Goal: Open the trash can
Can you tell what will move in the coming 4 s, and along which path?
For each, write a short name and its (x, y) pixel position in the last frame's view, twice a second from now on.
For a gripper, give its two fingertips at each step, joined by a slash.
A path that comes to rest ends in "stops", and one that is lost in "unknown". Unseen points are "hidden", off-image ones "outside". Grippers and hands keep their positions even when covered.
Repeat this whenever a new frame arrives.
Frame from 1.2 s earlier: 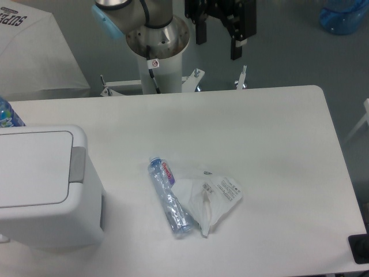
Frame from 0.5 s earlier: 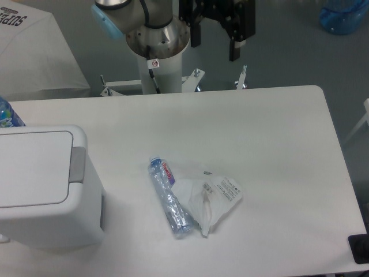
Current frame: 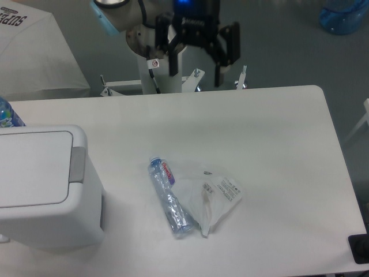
gripper: (217, 84)/(175, 75) (179, 119)/(133, 111) (154, 147)/(108, 140) (138, 168)/(92, 161) (135, 172)/(90, 164) (131, 172)/(87, 165) (126, 175)/(82, 166) (126, 175)/(83, 166) (124, 174)/(78, 165)

